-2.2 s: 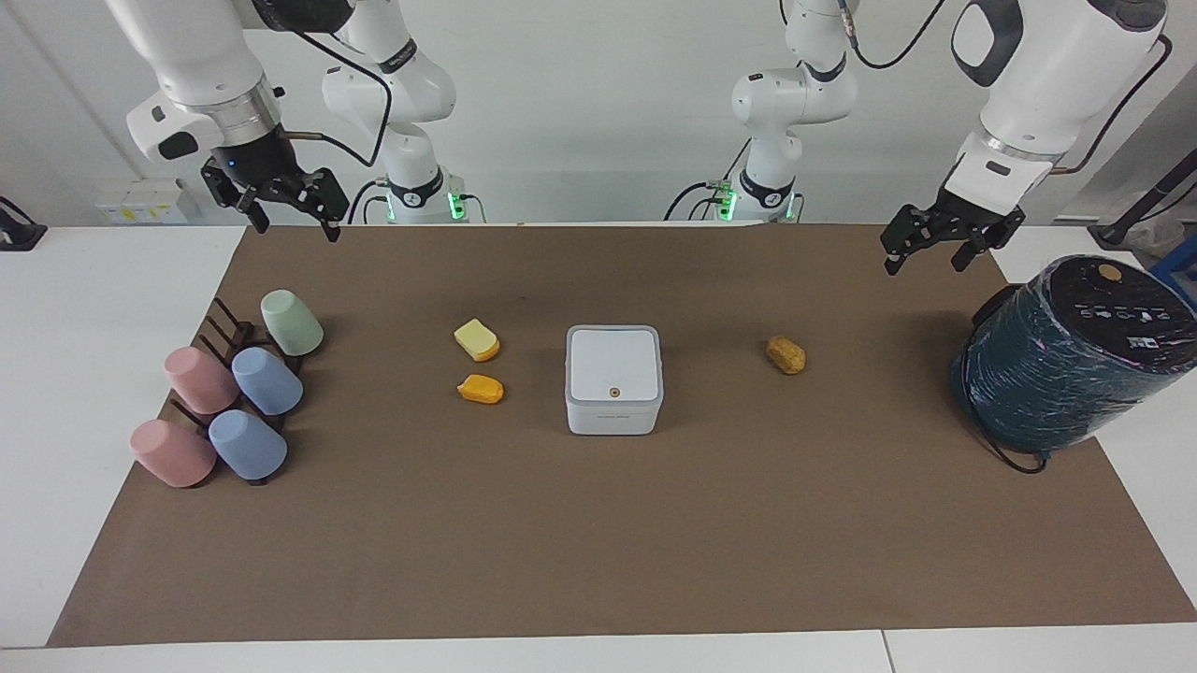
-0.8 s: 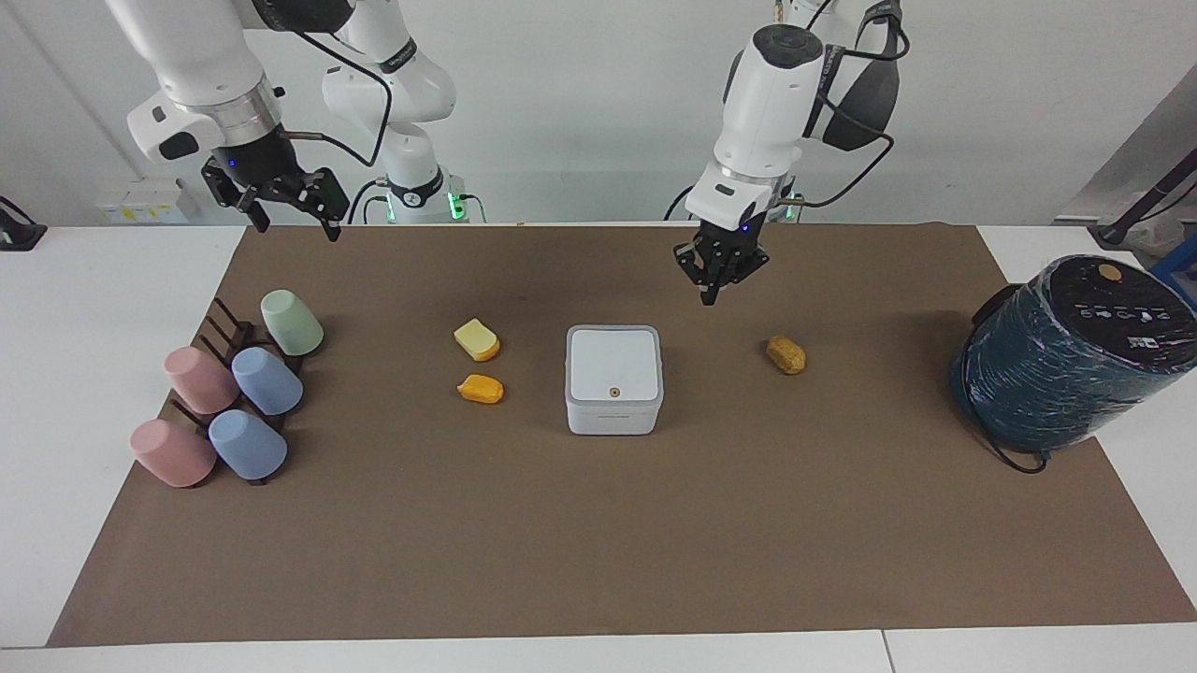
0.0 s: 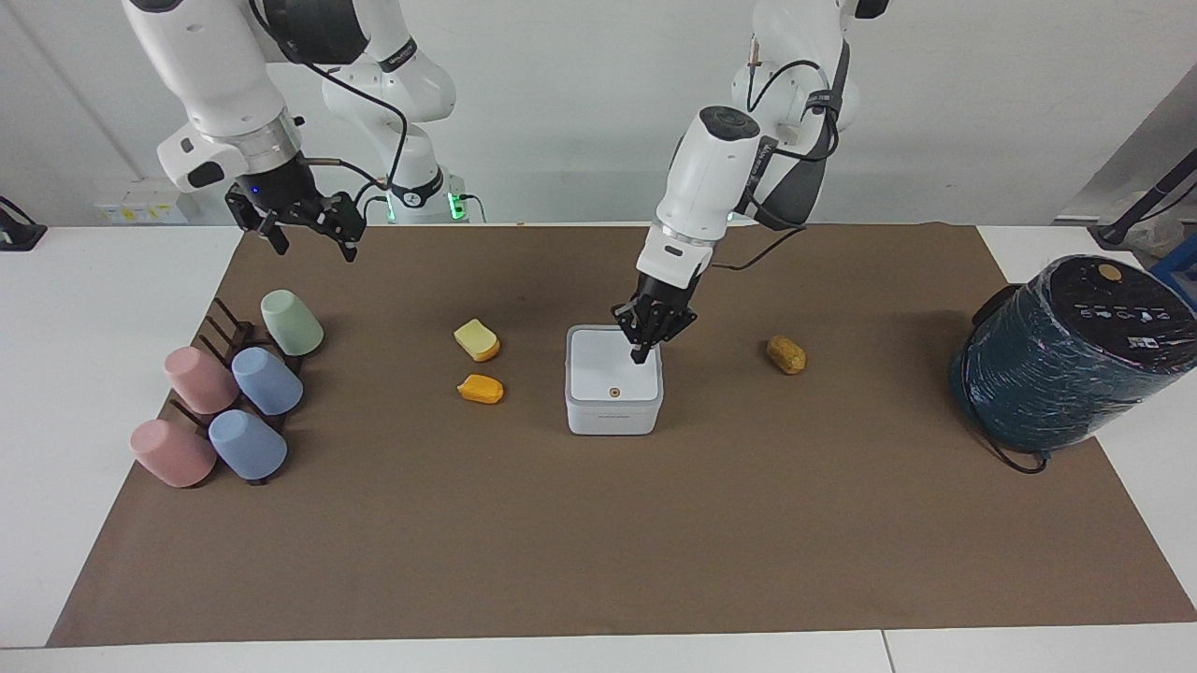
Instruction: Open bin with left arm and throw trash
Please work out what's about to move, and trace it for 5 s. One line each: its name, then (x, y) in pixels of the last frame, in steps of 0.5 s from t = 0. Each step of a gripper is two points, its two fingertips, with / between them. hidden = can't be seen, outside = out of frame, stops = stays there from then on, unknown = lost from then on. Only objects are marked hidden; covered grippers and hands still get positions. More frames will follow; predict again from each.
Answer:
pale yellow food chunk: (477, 340) (477, 340) (477, 340) (477, 340) (482, 337) (480, 338) (478, 353) (526, 368) (597, 365) (615, 366) (625, 389)
robot's left gripper: (636, 361)/(638, 361) (621, 390)/(623, 390) (623, 390)/(625, 390) (706, 381)/(725, 375) (748, 375)/(798, 367) (778, 358)/(830, 351) (781, 354)/(829, 347) (775, 360)/(819, 352) (780, 361)/(804, 357) stops
robot's right gripper: (286, 248)/(349, 255) (306, 286)/(366, 292) (384, 345)/(440, 343) (458, 369)/(507, 364) (474, 354)/(511, 349) (484, 342)/(491, 342) (460, 360)/(467, 360) (524, 390)/(531, 391) (599, 374)/(606, 375) (599, 359)/(640, 364) (594, 358)/(641, 363)

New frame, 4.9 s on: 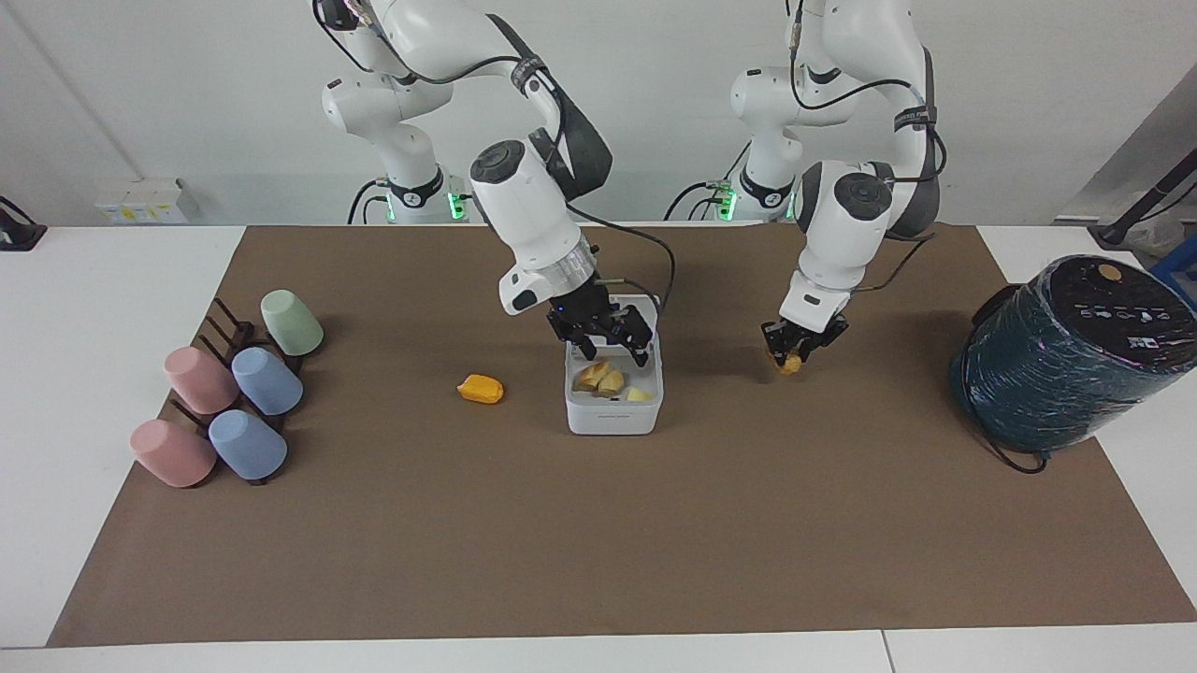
orange food piece: (481, 389) (481, 389) (481, 389) (481, 389) (481, 389) (480, 389) (488, 388) (530, 379) (590, 379) (623, 380) (638, 376)
golden brown food piece: (787, 355) (726, 357) (632, 355) (611, 381) stops
robot's left gripper: (782, 363)/(801, 360) (722, 362)/(744, 358) (626, 361)/(648, 359) (603, 356)/(653, 353) (675, 345)/(731, 333) (816, 330)/(878, 323) (848, 271)/(912, 267) (841, 270)/(906, 266) (837, 285)/(901, 283) stops
robot's right gripper: (595, 357)/(642, 363) (555, 368)/(604, 375) (489, 377)/(540, 382) (455, 373)/(504, 376) (457, 385)/(504, 387) (466, 400)/(503, 402) (471, 398)/(507, 400) (522, 388)/(562, 390) (584, 380)/(624, 380) (592, 367)/(646, 366) (582, 372)/(636, 372)

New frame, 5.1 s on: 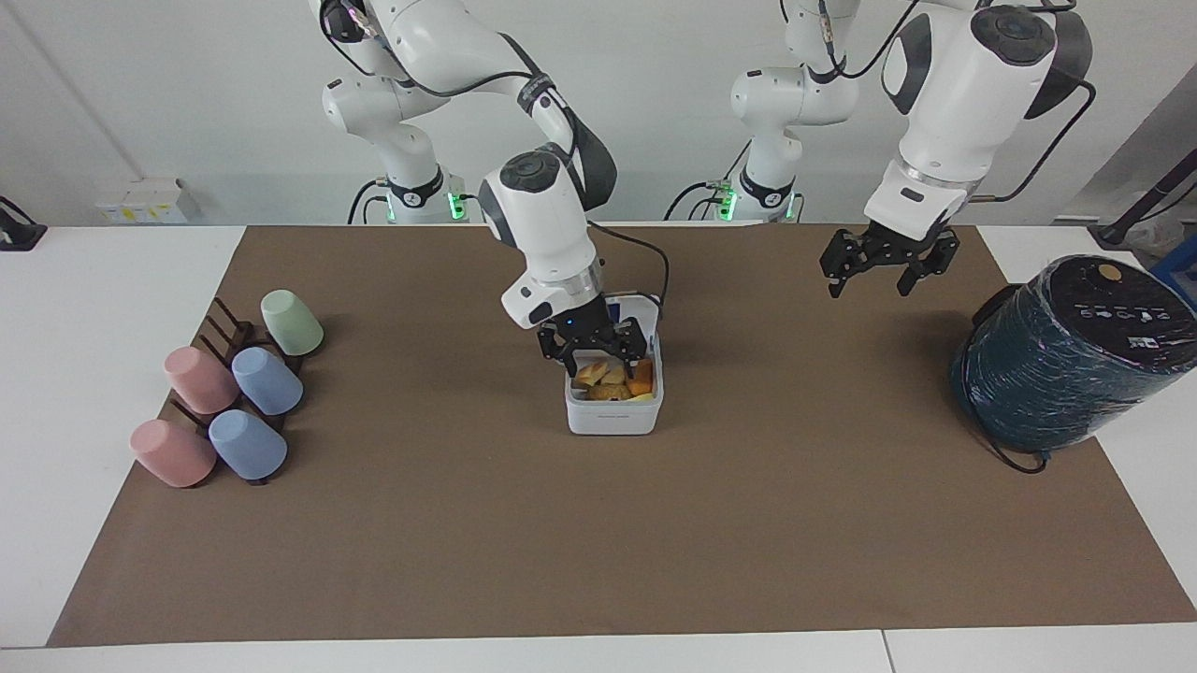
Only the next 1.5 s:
robot's right gripper: (573, 375)/(627, 376) (456, 365)/(513, 370) (352, 320)/(411, 326) (268, 285)/(331, 294)

